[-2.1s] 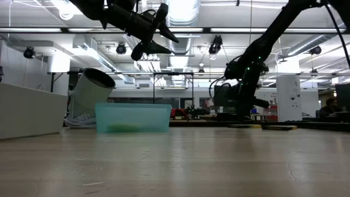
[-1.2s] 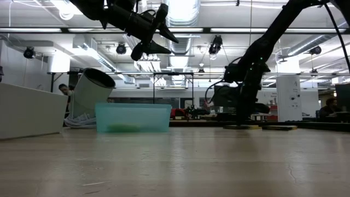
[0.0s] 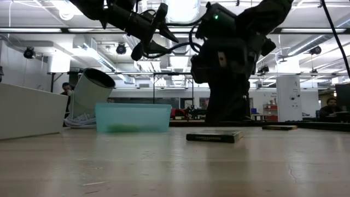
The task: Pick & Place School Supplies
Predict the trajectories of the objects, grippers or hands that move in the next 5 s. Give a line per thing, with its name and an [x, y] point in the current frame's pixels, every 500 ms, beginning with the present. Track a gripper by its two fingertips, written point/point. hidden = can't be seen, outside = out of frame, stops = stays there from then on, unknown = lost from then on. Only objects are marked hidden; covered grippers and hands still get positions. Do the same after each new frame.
robot's left gripper: [170, 52]/[177, 42] [170, 50]/[176, 40] [167, 57]/[176, 43] [158, 67]/[172, 50] [171, 104]/[188, 88] [181, 119]/[197, 103] [180, 120]/[197, 105] [185, 122]/[201, 106] [190, 127]/[207, 111] [193, 131]/[210, 116] [193, 132]/[210, 116]
robot's right gripper: [207, 123]/[207, 123] [197, 82]/[197, 82] [228, 42]/[228, 42] [223, 65]/[223, 65] [226, 91]/[226, 91] [232, 104]/[232, 104] [233, 115]/[233, 115] [230, 120]/[230, 120] [231, 122]/[231, 122] [231, 124]/[231, 124] [230, 132]/[230, 132]

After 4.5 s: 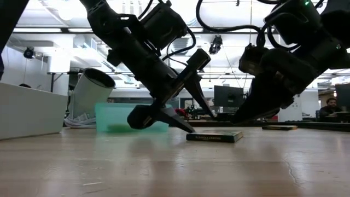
robot's left gripper: [193, 131]/[210, 116] [193, 132]/[210, 116] [193, 132]/[210, 116] [189, 133]/[207, 118] [188, 134]/[205, 119] [188, 134]/[205, 119] [191, 134]/[209, 119] [198, 135]/[215, 119] [198, 135]/[208, 126] [199, 134]/[206, 129] [199, 134]/[205, 129]
robot's right gripper: [231, 124]/[231, 124] [230, 132]/[230, 132] [234, 136]/[234, 136] [236, 138]/[236, 138] [238, 141]/[238, 141] [239, 141]/[239, 141] [239, 141]/[239, 141] [239, 141]/[239, 141] [238, 141]/[238, 141] [238, 139]/[238, 139] [244, 102]/[244, 102]

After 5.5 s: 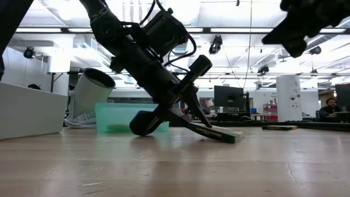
yellow and green crayon box: [215, 132] [236, 115] [241, 99] [195, 71] [123, 41] [62, 39] [22, 60] [11, 83] [11, 92] [13, 95] hidden
robot's left gripper: [201, 133]/[207, 127] [224, 106]/[229, 100] [229, 90]/[232, 86] [200, 65]/[203, 62] [127, 33]/[130, 31] [66, 30]/[70, 30] [24, 50]/[29, 51] [16, 73]/[21, 74] [16, 83]/[23, 84] [21, 85]/[29, 86] [15, 96]/[21, 97]
robot's right gripper: [262, 43]/[262, 43] [275, 50]/[275, 50] [276, 52]/[276, 52] [277, 54]/[277, 54] [278, 55]/[278, 55] [275, 56]/[275, 56] stops

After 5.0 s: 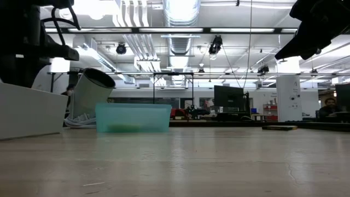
robot's left gripper: [15, 96]/[21, 97] [3, 114]/[13, 113] outside outside outside outside/[9, 85] [109, 19]/[112, 6] [121, 10]/outside [153, 32]/[156, 22] [179, 25]/[180, 16] [190, 32]/[191, 23]
robot's right gripper: [276, 58]/[276, 58] [275, 58]/[275, 58] [274, 58]/[274, 58] [274, 58]/[274, 58] [274, 60]/[274, 60] [275, 62]/[275, 62] [272, 58]/[272, 58] [270, 51]/[270, 51] [275, 72]/[275, 72] [279, 105]/[279, 105] [281, 124]/[281, 124]

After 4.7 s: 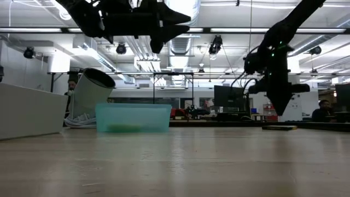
yellow and green crayon box: [279, 127] [279, 127] [277, 129] [275, 133] [255, 136] [256, 136] [264, 137] [256, 141] [227, 139] [219, 139] [218, 139]
robot's left gripper: [188, 28]/[189, 19] [189, 32]/[191, 23] [189, 35]/[190, 27] [189, 37]/[190, 29] [189, 38]/[190, 30] [188, 40]/[190, 31] [188, 41]/[190, 32] [187, 47]/[189, 38] [187, 48]/[189, 40] [187, 48]/[189, 39] [176, 74]/[182, 61]
robot's right gripper: [279, 115]/[279, 115] [281, 125]/[281, 125] [280, 129]/[280, 129] [271, 131]/[271, 131] [243, 125]/[243, 125] [239, 128]/[239, 128] [251, 132]/[251, 132] [239, 150]/[239, 150] [209, 137]/[209, 137] [206, 95]/[206, 95] [224, 92]/[224, 92]

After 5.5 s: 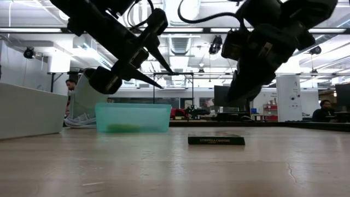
robot's left gripper: [160, 87]/[171, 74] [169, 109]/[183, 95] [187, 120]/[201, 104] [170, 126]/[185, 114] [166, 129]/[182, 117] [168, 129]/[183, 117] [178, 133]/[193, 120] [181, 131]/[195, 119] [184, 129]/[197, 117] stops
robot's right gripper: [225, 103]/[225, 103] [233, 110]/[233, 110] [234, 110]/[234, 110] [224, 128]/[224, 128] [231, 133]/[231, 133] [236, 138]/[236, 138] stops

